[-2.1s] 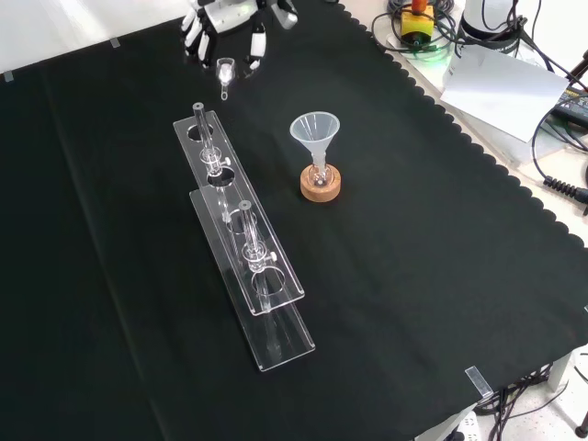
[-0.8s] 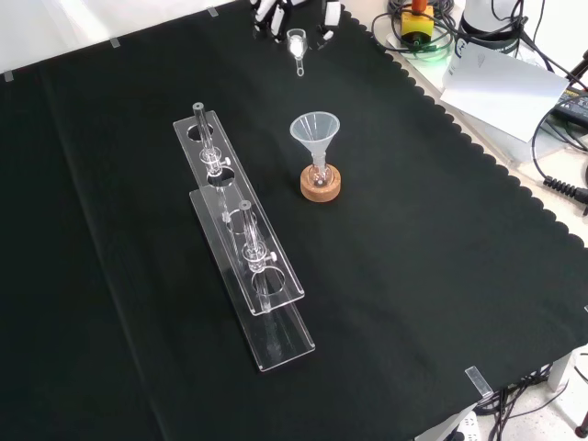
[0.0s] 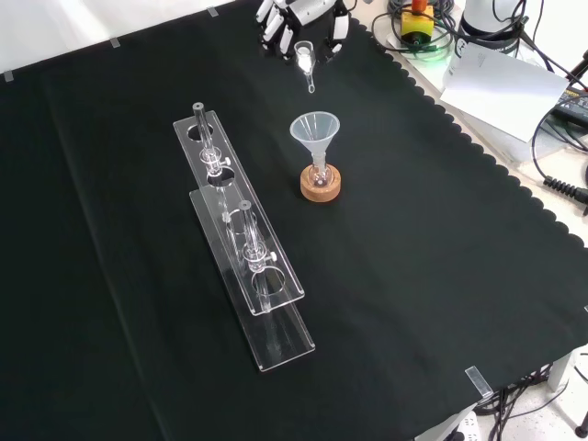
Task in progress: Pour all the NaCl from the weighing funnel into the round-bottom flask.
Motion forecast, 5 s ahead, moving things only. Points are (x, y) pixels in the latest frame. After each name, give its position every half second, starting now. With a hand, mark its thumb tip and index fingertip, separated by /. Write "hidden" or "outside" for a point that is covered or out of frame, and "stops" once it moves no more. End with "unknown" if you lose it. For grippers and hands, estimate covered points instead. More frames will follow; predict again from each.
glass weighing funnel: (306, 62) (306, 72) (308, 78) (307, 78) (308, 83) (309, 87) (311, 89) (309, 86) (307, 85) (311, 92) (310, 82)
five-fingered robot hand: (326, 58)/(287, 60) (324, 68)/(288, 71) (326, 73)/(288, 78) (325, 73)/(288, 79) (326, 76)/(289, 83) (326, 78)/(290, 86) (327, 79)/(290, 88) (325, 76)/(288, 85) (324, 76)/(287, 85) (327, 82)/(291, 92) (328, 72)/(290, 80)

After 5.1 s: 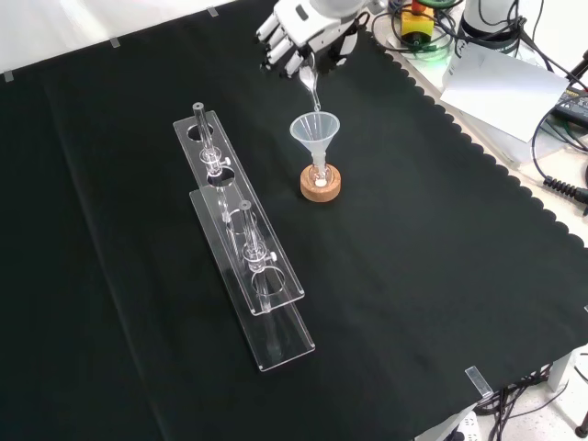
glass weighing funnel: (310, 79) (309, 83) (311, 89) (313, 92) (315, 94) (316, 95) (315, 95) stops
five-fingered robot hand: (328, 70)/(289, 76) (327, 73)/(289, 80) (328, 79)/(291, 88) (329, 80)/(293, 92) (330, 80)/(295, 93) (330, 81)/(296, 94) (330, 81)/(296, 95) stops

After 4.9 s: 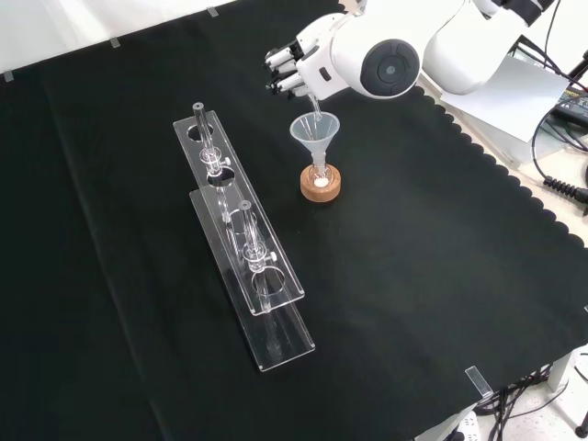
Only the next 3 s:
glass weighing funnel: (311, 96) (307, 91) (303, 86) (301, 84) (308, 88) (302, 78) (296, 71)
five-fingered robot hand: (326, 82)/(293, 96) (322, 77)/(288, 91) (318, 73)/(284, 86) (317, 70)/(282, 83) (323, 75)/(288, 87) (319, 67)/(281, 75) (314, 61)/(275, 66)

